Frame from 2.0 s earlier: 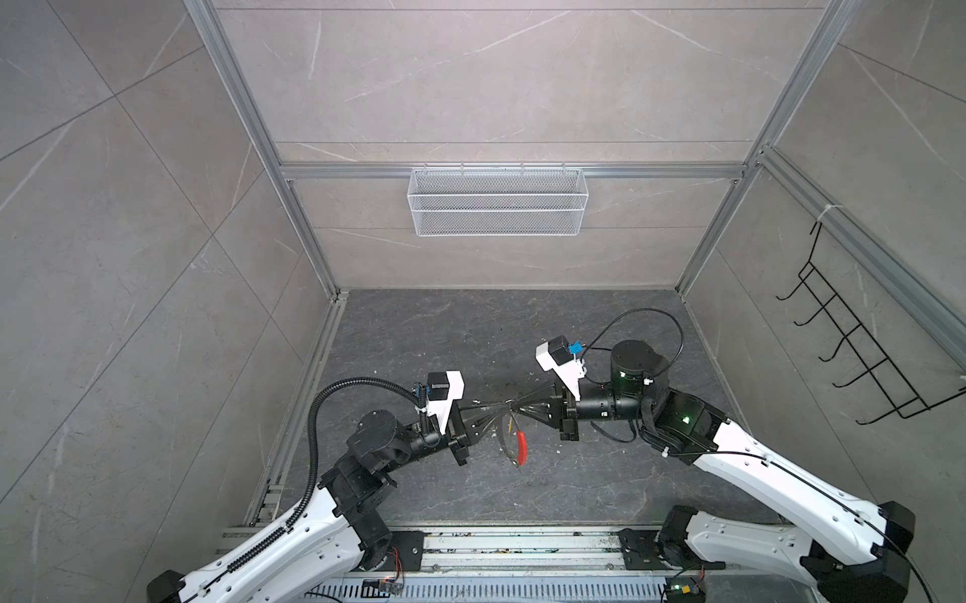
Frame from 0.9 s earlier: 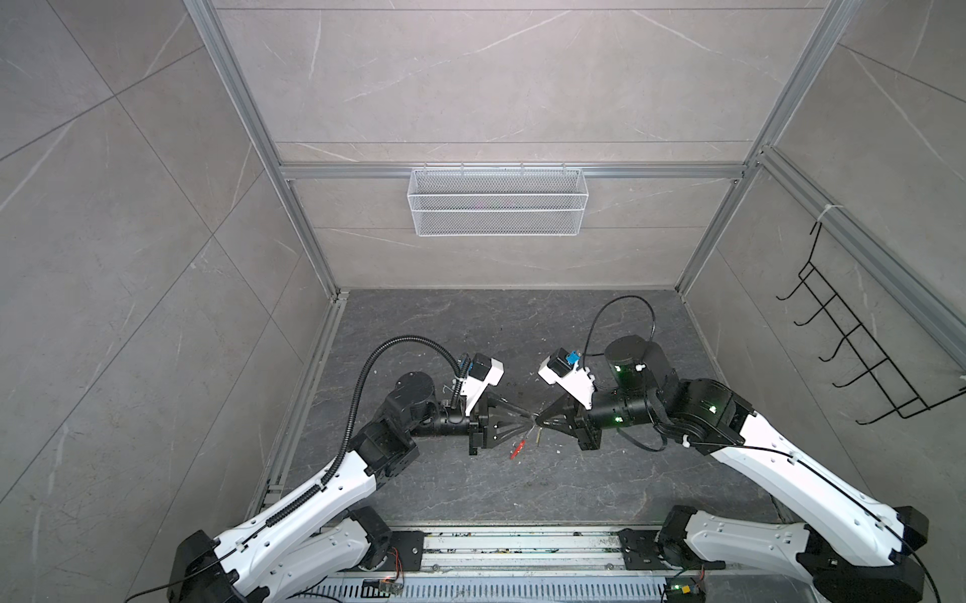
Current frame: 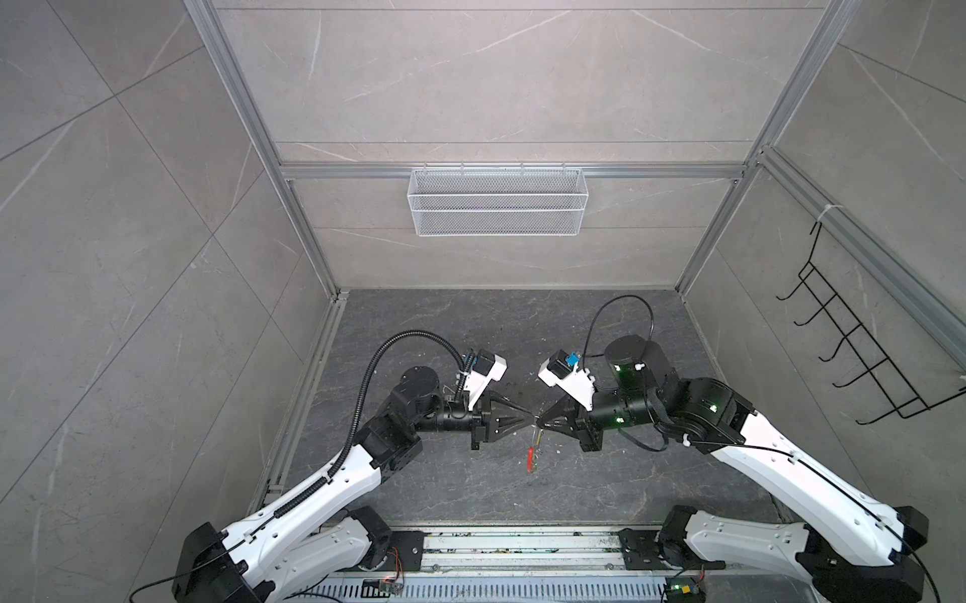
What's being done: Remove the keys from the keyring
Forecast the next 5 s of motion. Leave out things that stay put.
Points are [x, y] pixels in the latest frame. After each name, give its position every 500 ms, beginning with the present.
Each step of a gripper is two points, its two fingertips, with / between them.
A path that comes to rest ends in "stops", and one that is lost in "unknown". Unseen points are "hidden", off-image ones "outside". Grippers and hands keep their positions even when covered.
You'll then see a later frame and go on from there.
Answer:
large metal keyring with red grip: [533, 448] [531, 443] [528, 439] [521, 437] [518, 434] [517, 424] [512, 424] [510, 432] [511, 434] [507, 425] [498, 431]
key with yellow head: [539, 437] [534, 433] [530, 428] [521, 421] [518, 418] [518, 414] [516, 414] [515, 414] [515, 409] [511, 406] [506, 412]
key with green head: [531, 473] [531, 470] [531, 466] [524, 466] [522, 463] [520, 448] [512, 448] [513, 465] [515, 467] [508, 450] [493, 459]
robot's left gripper: [531, 417]/[532, 421] [532, 418]/[533, 420] [527, 413]/[527, 414] [517, 407]/[517, 408] [515, 403]/[515, 404] [512, 401]/[512, 401] [510, 401]/[510, 402] [509, 399]/[510, 400] [509, 398]/[509, 399] [504, 395]/[504, 396] [502, 393]/[502, 394]
robot's right gripper: [538, 423]/[538, 423] [536, 421]/[536, 421] [532, 415]/[535, 406] [535, 414]/[541, 399] [522, 426]/[526, 408] [509, 424]/[516, 407] [531, 416]/[539, 397] [514, 426]/[525, 401] [508, 416]/[517, 400] [511, 410]/[512, 408] [500, 416]/[500, 416]

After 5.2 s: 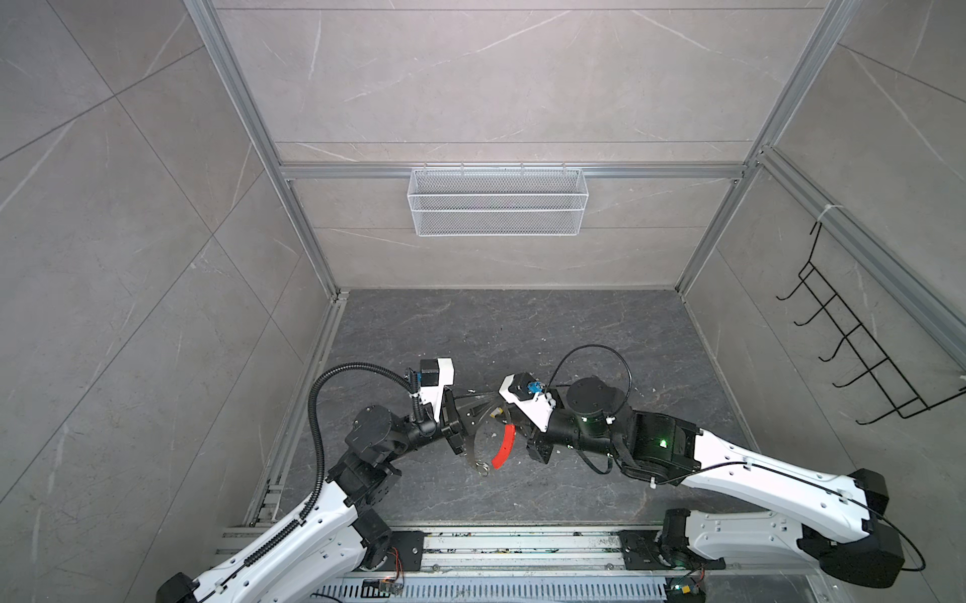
large metal keyring with red grip: [494, 439] [498, 430] [494, 412] [495, 418] [487, 413] [485, 401] [485, 402] [486, 400] [490, 398] [500, 385] [514, 364]
key with yellow head: [504, 416] [491, 430] [533, 399] [538, 407] [539, 425] [540, 425] hidden hidden hidden hidden [540, 425]
key with green head: [486, 472] [498, 463] [494, 437] [499, 448] [483, 439] [478, 418] [483, 426] [486, 422] [485, 420] [489, 412] [499, 396]
robot's left gripper: [503, 395]/[503, 396] [503, 397]/[503, 397] [491, 391]/[491, 392] [487, 389]/[487, 389] [482, 383]/[483, 383] [482, 373]/[482, 374] [484, 371]/[484, 372] [488, 373]/[488, 374] [493, 374]/[493, 375] [489, 369]/[498, 376] [471, 376]/[486, 387]
robot's right gripper: [497, 417]/[497, 417] [492, 434]/[492, 434] [534, 404]/[534, 404] [542, 417]/[542, 417] [542, 415]/[557, 412] [526, 413]/[538, 401] [504, 429]/[514, 403] [492, 411]/[499, 397] [499, 403]/[499, 402] [502, 402]/[502, 402] [529, 371]/[530, 371]

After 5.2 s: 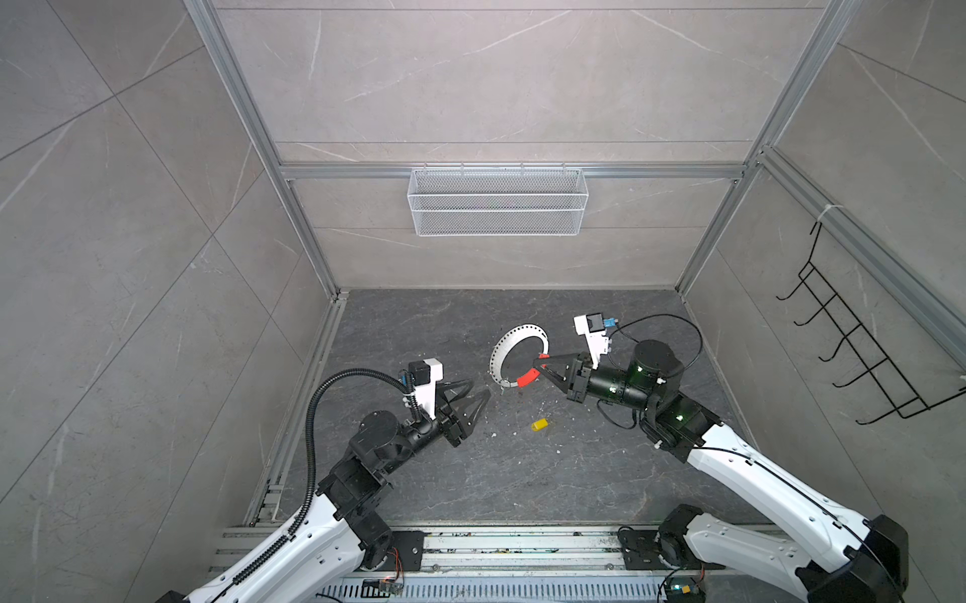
large metal keyring with red grip: [519, 356] [522, 353] [524, 354] [517, 352] [513, 352] [512, 355] [512, 359] [509, 366] [506, 379] [508, 389] [494, 389]
robot's left gripper: [474, 382]/[489, 393] [482, 389]/[495, 401] [497, 386]/[509, 401] [498, 382]/[511, 398] [503, 379]/[505, 381] [502, 385]/[503, 386] [494, 384]/[505, 397] [484, 375]/[498, 384] [460, 381]/[473, 388] [454, 372]/[471, 374] [456, 371]/[468, 363]
robot's right gripper: [535, 363]/[535, 363] [538, 362]/[538, 362] [541, 361]/[541, 361] [537, 356]/[537, 355] [529, 360]/[530, 359] [529, 363]/[529, 363] [532, 363]/[532, 362] [525, 367]/[525, 367] [511, 392]/[512, 391] [513, 392]/[514, 391] [504, 387]/[504, 386]

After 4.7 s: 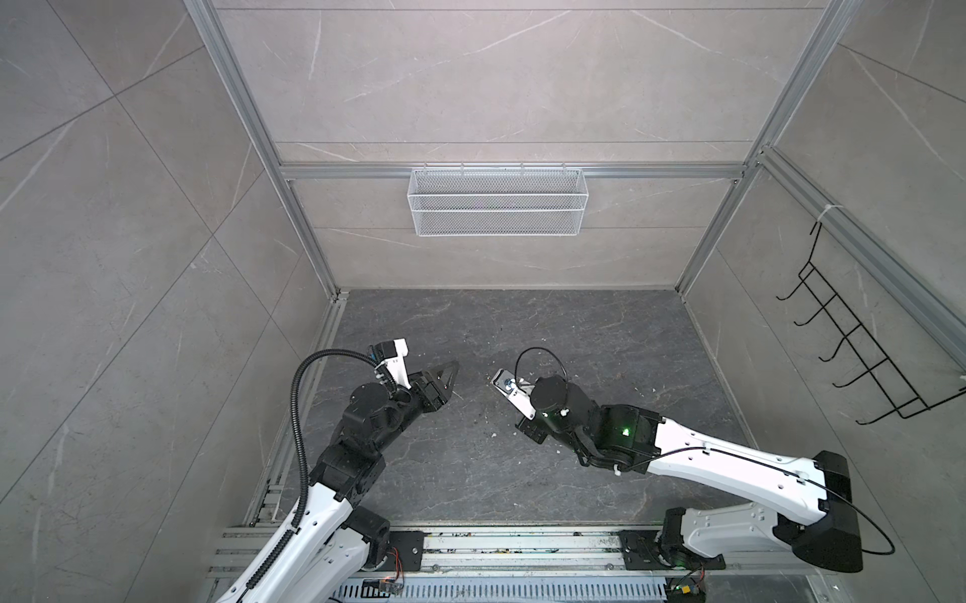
large metal keyring with red grip: [510, 392] [483, 387] [474, 369] [480, 357] [481, 351] [490, 361] [498, 365] [498, 375] stops
key with green head: hidden [497, 380] [494, 357] [512, 347] [517, 349] [521, 355] [529, 367] [530, 380] stops
robot's left gripper: [444, 368]/[458, 364] [457, 371]/[468, 361] [461, 366]/[469, 359] [465, 358]/[466, 358] [467, 350]/[467, 350] [469, 361]/[469, 362] [479, 362]/[480, 363] [484, 371]/[484, 371] stops
robot's right gripper: [514, 394]/[515, 393] [492, 389]/[492, 388] [482, 376]/[482, 376] [479, 383]/[487, 370] [543, 352]/[565, 338] [529, 373]/[543, 360] [543, 384]/[555, 369] [536, 379]/[544, 370] [531, 377]/[538, 368] [535, 379]/[543, 368] [531, 383]/[537, 376]

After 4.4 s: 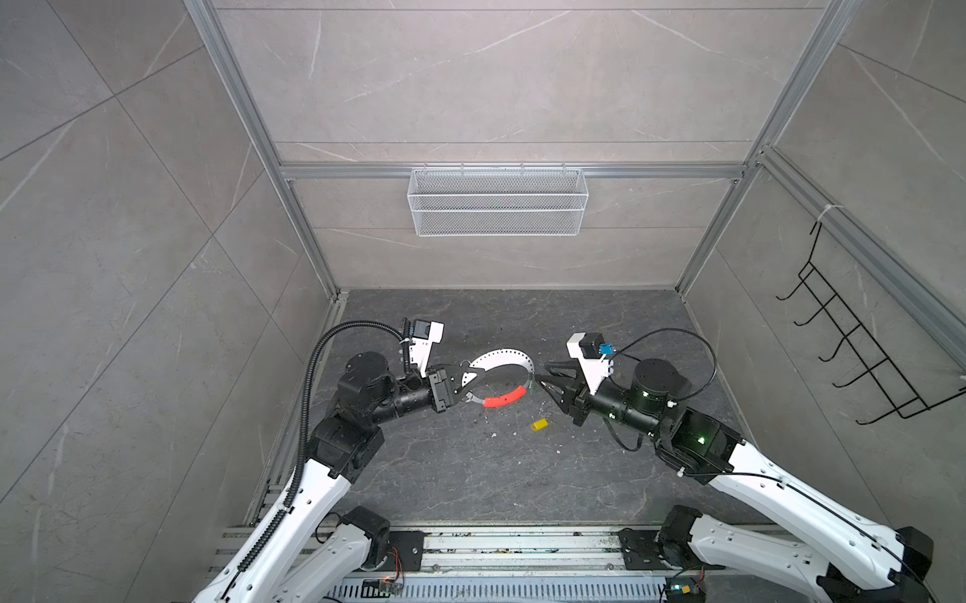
large metal keyring with red grip: [498, 378] [499, 377] [499, 376] [500, 375] [501, 376] [500, 388] [500, 401] [501, 414] [502, 423] stops
key with green head: [531, 384] [533, 384] [534, 384] [534, 385] [533, 387] [533, 393] [528, 403] [523, 414] [520, 421] stops
robot's left gripper: [484, 373]/[485, 374] [484, 373]/[485, 373] [486, 372]/[486, 372] [486, 370]/[486, 370] [487, 370]/[487, 370] [468, 378]/[479, 377] [482, 379]/[488, 386] [517, 410]/[519, 420] [512, 401]/[515, 410] [518, 401]/[520, 408] [522, 405]/[522, 408]
robot's right gripper: [536, 377]/[544, 367] [531, 384]/[537, 375] [530, 382]/[536, 374] [531, 378]/[536, 371] [533, 373]/[533, 373] [537, 383]/[537, 383] [529, 403]/[529, 403] [521, 409]/[521, 409] stops

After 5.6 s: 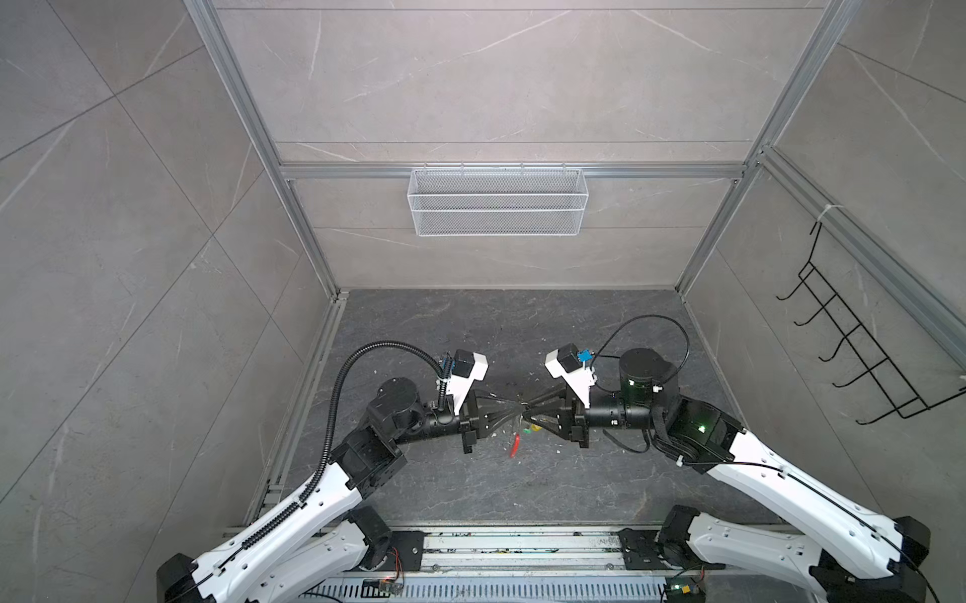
key with green head: [525, 422] [521, 415] [516, 407] [518, 406] [519, 404] [524, 403] [529, 402] [535, 401] [532, 399] [527, 396] [524, 393]
robot's left gripper: [522, 409]/[522, 409] [517, 403]/[518, 403] [511, 393]/[511, 394] [511, 393]/[512, 393] [513, 395]/[514, 396] [512, 398]/[513, 399] [512, 402]/[513, 403] [510, 401]/[511, 402] [511, 398]/[511, 398] [508, 391]/[509, 392] [504, 387]/[505, 387]
robot's right gripper: [523, 415]/[525, 407] [532, 416]/[539, 400] [520, 427]/[528, 407] [510, 418]/[522, 397] [508, 412]/[514, 400] [515, 410]/[515, 410] [519, 407]/[519, 407] [524, 404]/[524, 404] [523, 402]/[523, 402] stops

